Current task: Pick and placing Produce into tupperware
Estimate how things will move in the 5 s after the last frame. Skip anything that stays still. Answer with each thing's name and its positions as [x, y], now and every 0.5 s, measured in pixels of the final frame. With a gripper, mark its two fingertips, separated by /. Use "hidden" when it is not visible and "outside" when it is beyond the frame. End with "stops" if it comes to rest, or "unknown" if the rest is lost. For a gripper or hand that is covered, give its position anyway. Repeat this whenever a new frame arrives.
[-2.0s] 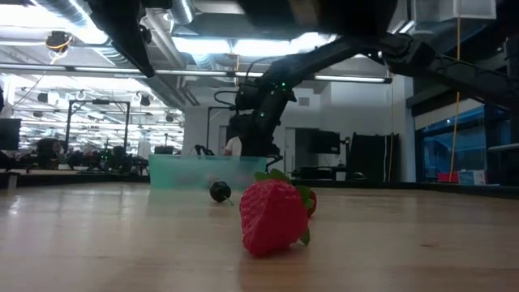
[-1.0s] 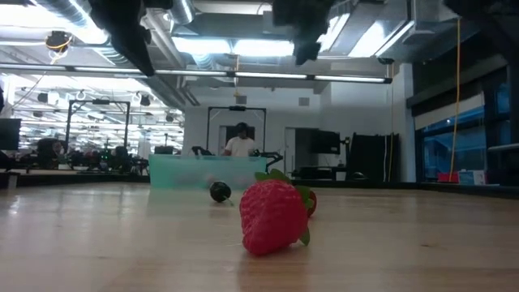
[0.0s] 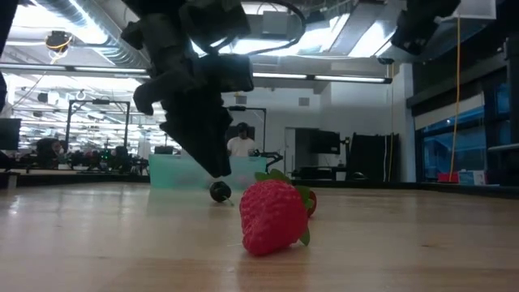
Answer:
dark cherry: [220, 191] [220, 191] [218, 192] [220, 192] [218, 159] [212, 105] [205, 50] [209, 59] [219, 109] [221, 152] [218, 176]
robot's left gripper: [227, 175]/[219, 176] [225, 198]/[217, 203] [228, 195]/[220, 200] [226, 197]/[221, 199] [237, 178]/[233, 179] [233, 74]/[230, 69] [209, 18]/[208, 11] [211, 53]/[214, 50] [218, 112]/[223, 110] [223, 156]/[229, 154] [220, 177]/[227, 176]

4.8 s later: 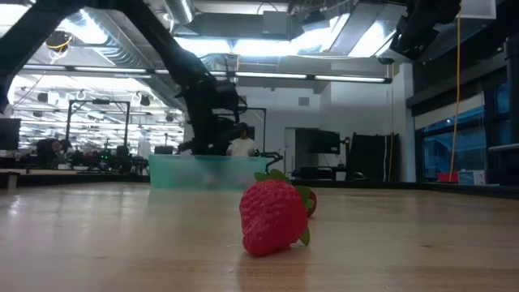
red strawberry: [275, 214] [275, 214] [275, 214] [275, 214] [275, 214] [275, 214] [275, 214] [275, 214] [275, 214] [275, 214] [262, 212]
robot's left gripper: [216, 174]/[223, 173] [215, 165]/[227, 164] [205, 117]/[216, 114] [209, 79]/[218, 71] [210, 47]/[215, 31] outside [233, 15]/outside [260, 128]/[292, 103] [252, 162]/[298, 142] [254, 173]/[308, 159] [235, 222]/[279, 234]

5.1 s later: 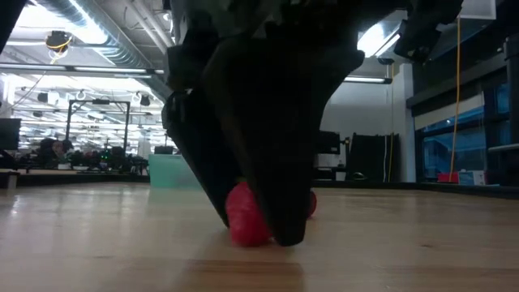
red strawberry: [259, 211] [255, 211] [253, 211] [244, 149] [235, 87] [224, 76] [215, 109] [212, 152] [210, 177] stops
robot's left gripper: [235, 224]/[280, 236] [235, 224]/[279, 236] [231, 228]/[256, 236] [224, 218]/[237, 222] [222, 90]/[229, 87] [220, 77]/[227, 74] [210, 109]/[216, 108] [211, 158]/[217, 157] [210, 174]/[215, 174] [204, 171]/[211, 173] [207, 137]/[214, 136]
robot's right gripper: [407, 38]/[403, 50] [407, 38]/[403, 50] [407, 38]/[403, 50] [408, 38]/[403, 50] [410, 40]/[405, 51] [404, 39]/[400, 50] [392, 42]/[388, 52] [372, 43]/[369, 50] stops

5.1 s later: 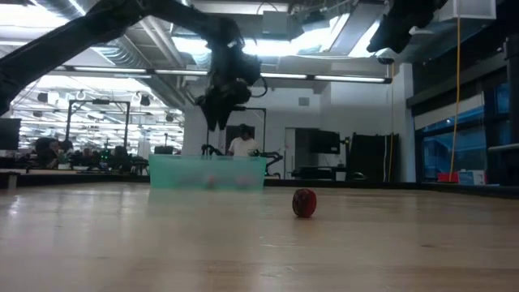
small dark red fruit: [304, 203] [304, 203] [304, 203] [304, 203] [304, 203] [304, 203] [304, 203] [303, 203] [298, 202] [287, 201] [249, 155]
robot's left gripper: [212, 131]/[220, 130] [243, 116]/[251, 107] [243, 86]/[241, 69] [242, 52]/[235, 36] [291, 121]/[289, 107] [286, 164]/[301, 153] [285, 175]/[308, 164] [286, 203]/[311, 198] [289, 210]/[313, 209] [287, 218]/[297, 219] [251, 157]/[253, 156]
robot's right gripper: [373, 43]/[370, 51] [382, 52]/[380, 59] [405, 67]/[403, 74] [414, 72]/[411, 79] [415, 73]/[413, 80] [420, 75]/[416, 81] stops

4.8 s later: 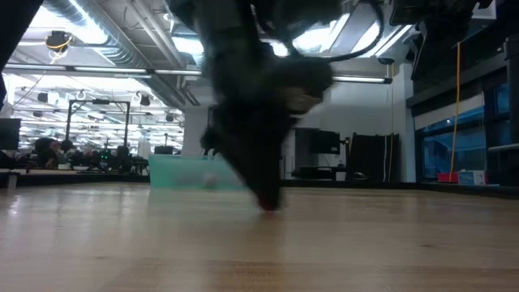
small dark red fruit: [268, 200] [221, 89] [208, 94] [184, 117] [172, 153] [172, 175] [173, 179] stops
robot's left gripper: [274, 208]/[277, 208] [223, 99]/[224, 98] [209, 99]/[210, 98] [179, 118]/[180, 118] [175, 156]/[177, 156] [168, 178]/[171, 179] [172, 166]/[180, 167] [174, 112]/[181, 109] [139, 29]/[142, 20] outside [146, 32]/[140, 16]
robot's right gripper: [420, 75]/[416, 81] [419, 75]/[416, 81] [419, 75]/[416, 81] [408, 69]/[405, 76] [400, 64]/[397, 71] [400, 64]/[397, 71] [402, 65]/[399, 72] [400, 64]/[397, 71] [381, 46]/[379, 54] outside/[394, 10] [399, 50]/[395, 58]

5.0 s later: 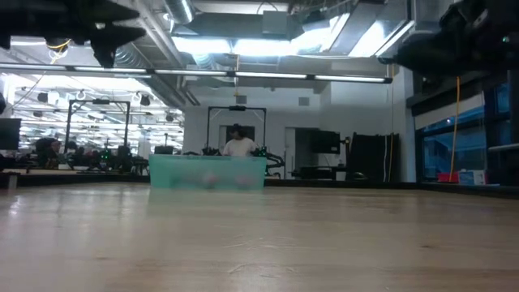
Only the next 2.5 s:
robot's left gripper: [146, 32]/[140, 16] [152, 55]/[146, 43] stops
robot's right gripper: [399, 50]/[395, 58] [394, 70]/[390, 75] stops

